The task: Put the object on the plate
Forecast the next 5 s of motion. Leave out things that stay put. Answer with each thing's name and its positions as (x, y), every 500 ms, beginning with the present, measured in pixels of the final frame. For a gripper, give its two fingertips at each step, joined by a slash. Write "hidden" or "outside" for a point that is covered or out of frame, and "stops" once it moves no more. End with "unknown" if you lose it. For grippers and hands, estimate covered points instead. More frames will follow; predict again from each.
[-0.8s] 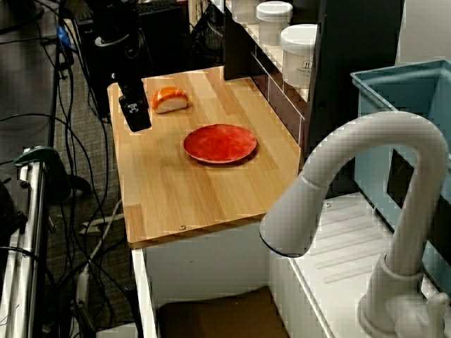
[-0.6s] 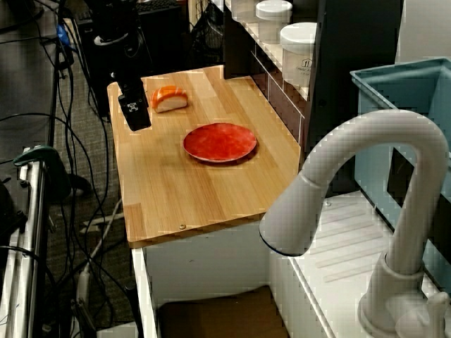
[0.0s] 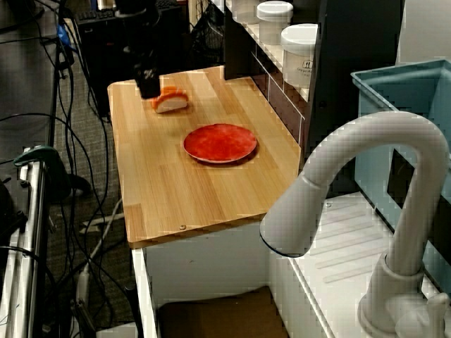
orange and white salmon sushi toy: (170, 100) (170, 100) (170, 100) (170, 100) (170, 100) (170, 100) (169, 100) (162, 87) (165, 81) (191, 96) (215, 117)
black robot gripper: (151, 96)/(140, 82) (150, 82)/(137, 68) (163, 79)/(149, 66) (174, 83)/(159, 70) (175, 96)/(159, 84) (178, 103)/(161, 88) (177, 105)/(162, 91) (170, 92)/(156, 79) (173, 87)/(159, 73) (198, 103)/(183, 88) (224, 124)/(208, 107)

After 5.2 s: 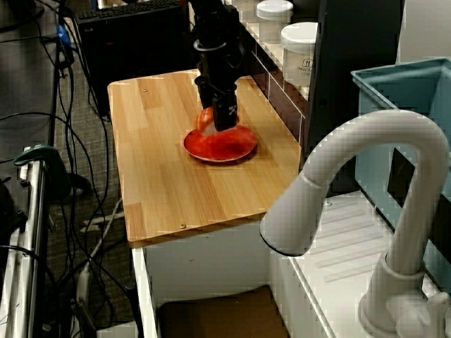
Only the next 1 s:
orange and white salmon sushi toy: (217, 121) (208, 134) (208, 139)
black robot gripper: (226, 128)/(210, 112) (218, 141)/(201, 123) (214, 139)/(195, 121)

